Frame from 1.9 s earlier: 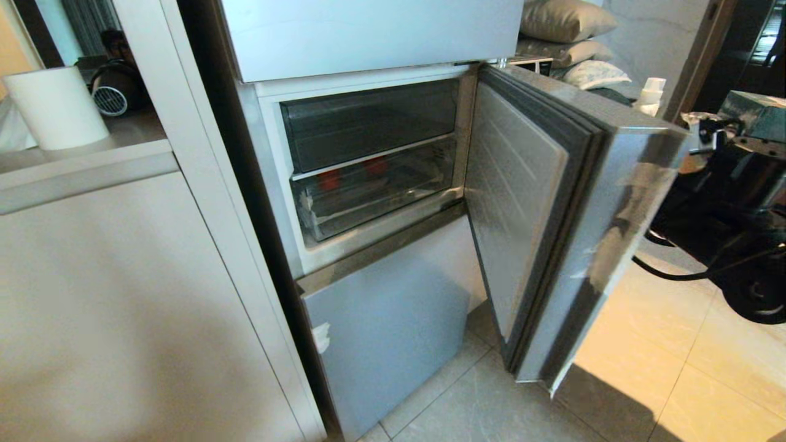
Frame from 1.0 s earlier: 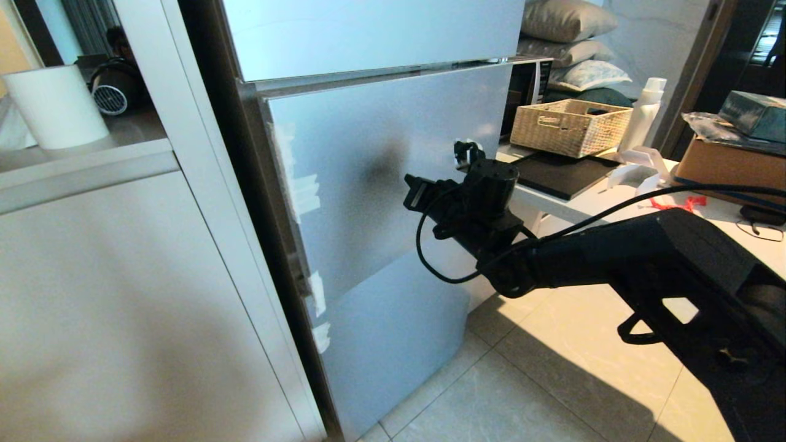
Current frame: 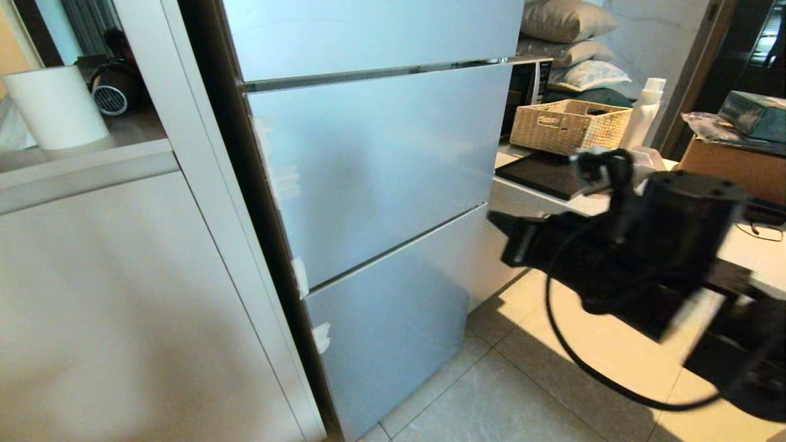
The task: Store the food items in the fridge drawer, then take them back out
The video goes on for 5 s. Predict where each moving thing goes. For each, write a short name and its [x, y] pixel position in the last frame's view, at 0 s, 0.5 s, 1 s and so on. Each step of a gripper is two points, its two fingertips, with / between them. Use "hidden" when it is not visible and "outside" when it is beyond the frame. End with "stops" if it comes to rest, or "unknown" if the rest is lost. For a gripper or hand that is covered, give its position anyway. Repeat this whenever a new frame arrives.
robot's left gripper: outside outside outside outside outside [103, 302]/[105, 300] [194, 182]/[194, 180] [238, 169]/[239, 167] [254, 160]/[255, 158] [262, 162]/[263, 160] [276, 164]/[277, 162]
robot's right gripper: [492, 210]/[493, 210] [774, 325]/[775, 325] outside stops

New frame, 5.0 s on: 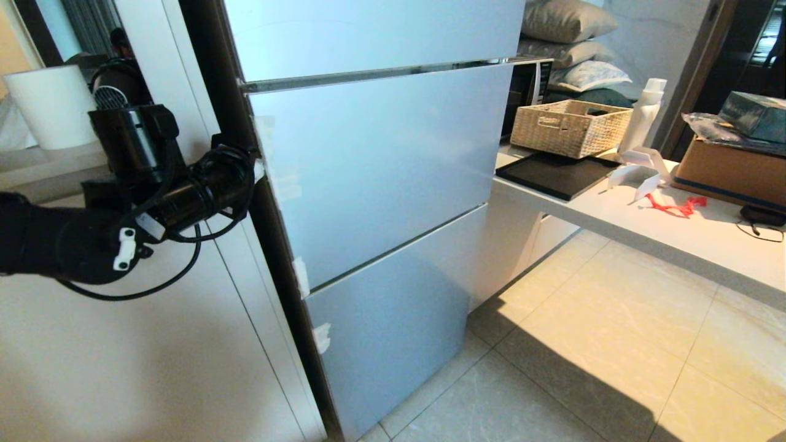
silver middle fridge door: [381, 169] [386, 177] [394, 184] [403, 190] [457, 210] [562, 214] [625, 199] [631, 183] [631, 176] [629, 176] [688, 187]
clear plastic fridge drawer: hidden hidden hidden [375, 189] [375, 189] [375, 189] [375, 189] [375, 189] [375, 189] [375, 189] [449, 190]
orange bell pepper: hidden hidden hidden hidden [329, 180] [329, 180] [329, 180] [329, 180] [329, 180] [329, 180] [398, 177]
red apple: hidden hidden hidden hidden [376, 166] [376, 166] [376, 166] [376, 166] [376, 166] [376, 166] [444, 167]
robot's left gripper: [276, 164]/[277, 162] [285, 171]/[286, 169] [303, 206]/[304, 204] [251, 203]/[252, 201] [269, 170]/[270, 168] [137, 128]/[139, 127] outside outside outside outside outside

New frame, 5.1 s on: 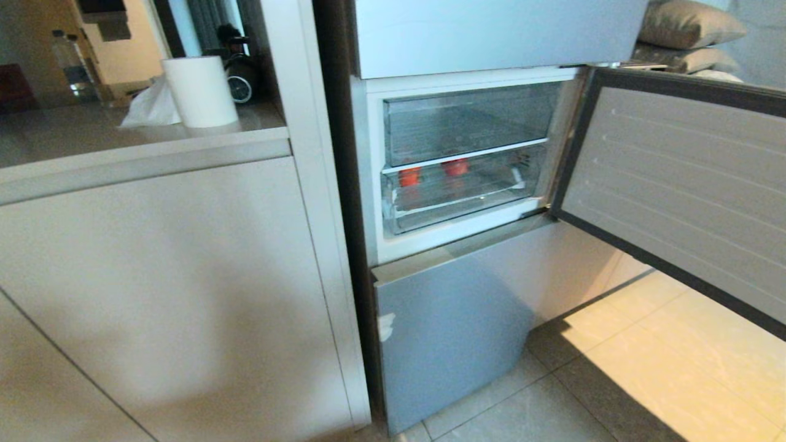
silver middle fridge door: [698, 189] [752, 202] hidden hidden hidden hidden hidden hidden hidden hidden hidden
clear plastic fridge drawer: [462, 190] [583, 201] [680, 221] stops
orange bell pepper: [409, 177] [513, 183] [599, 194] stops
red apple: [456, 167] [565, 179] [663, 194] stops
robot's right gripper: outside outside outside outside [748, 329]/[749, 330] [689, 300]/[691, 301] [638, 259]/[671, 265] [602, 239]/[651, 239] [586, 230]/[637, 230] [584, 218]/[637, 219] [579, 212]/[631, 214]

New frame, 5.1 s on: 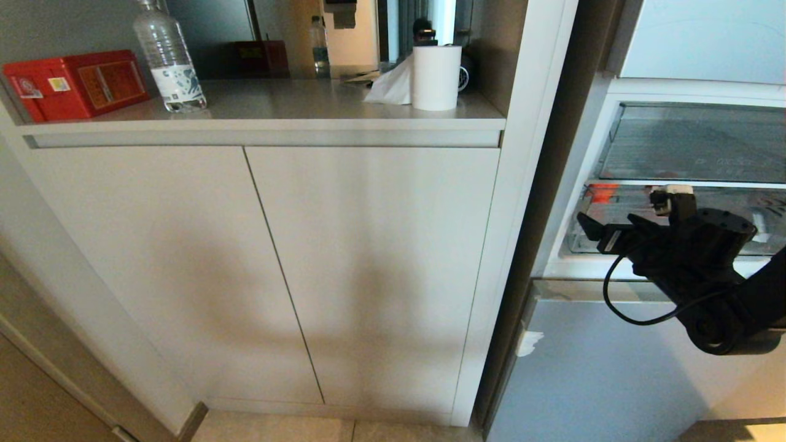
clear plastic fridge drawer: [680, 221] [680, 221] [680, 221] [680, 221] [685, 227] [688, 238] [692, 249] [693, 250] [693, 250] [693, 250] [696, 259]
orange bell pepper: [599, 194] [599, 194] [599, 194] [599, 194] [610, 198] [624, 208] [639, 220] [641, 221] [641, 221] [641, 221] [653, 231]
red apple: [663, 194] [663, 194] [663, 194] [663, 194] [677, 198] [694, 208] [711, 220] [714, 221] [714, 221] [714, 221] hidden
robot's right gripper: [578, 211]/[630, 213] [576, 206]/[628, 208] [579, 206]/[600, 207] [587, 207]/[590, 207] [599, 219]/[601, 219] [619, 245]/[643, 247] [653, 284]/[707, 288] [740, 249]/outside [754, 234]/[756, 234] [691, 213]/[693, 214] [675, 244]/[676, 244]

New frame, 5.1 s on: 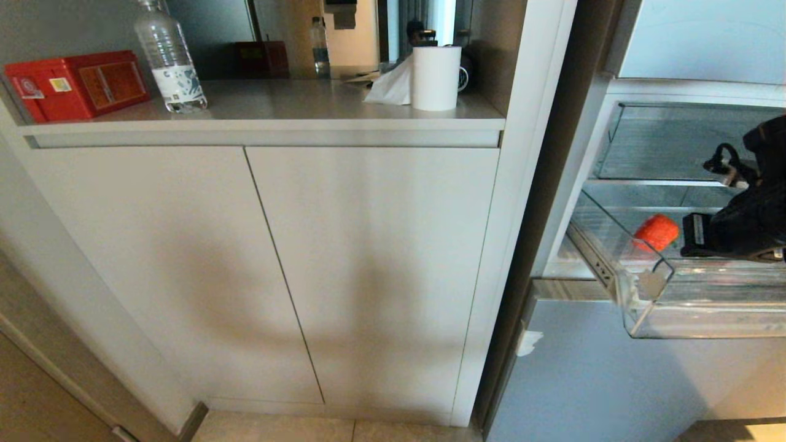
robot's right gripper: [684, 248]/[685, 249] [682, 211]/[683, 211] [667, 209]/[696, 214] [647, 219]/[697, 228] [633, 230]/[688, 241] [645, 236]/[672, 242] [681, 231]/[682, 232] [707, 221]/[708, 221] [673, 226]/[708, 234] [652, 212]/[700, 222] [638, 209]/[689, 220]

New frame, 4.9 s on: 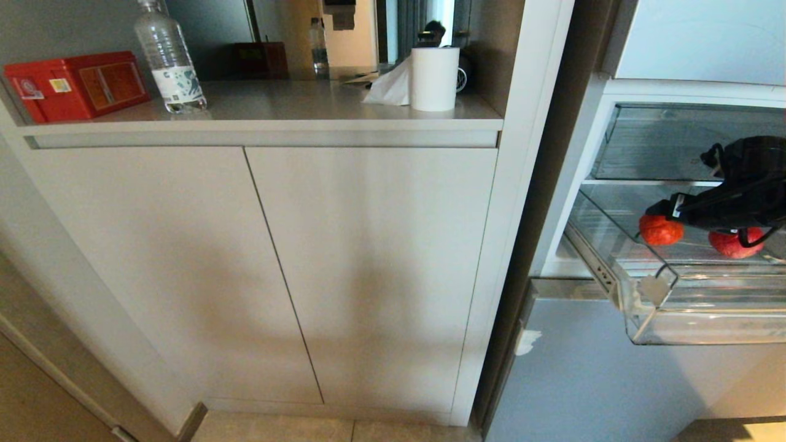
robot's right gripper: [640, 209]/[690, 220] [634, 210]/[686, 222] [645, 208]/[702, 220] [678, 226]/[745, 240] [721, 247]/outside [743, 251]/outside [699, 226]/[765, 240] [664, 223]/[718, 234] [640, 221]/[690, 231] [633, 220]/[683, 229] [630, 219]/[679, 229]

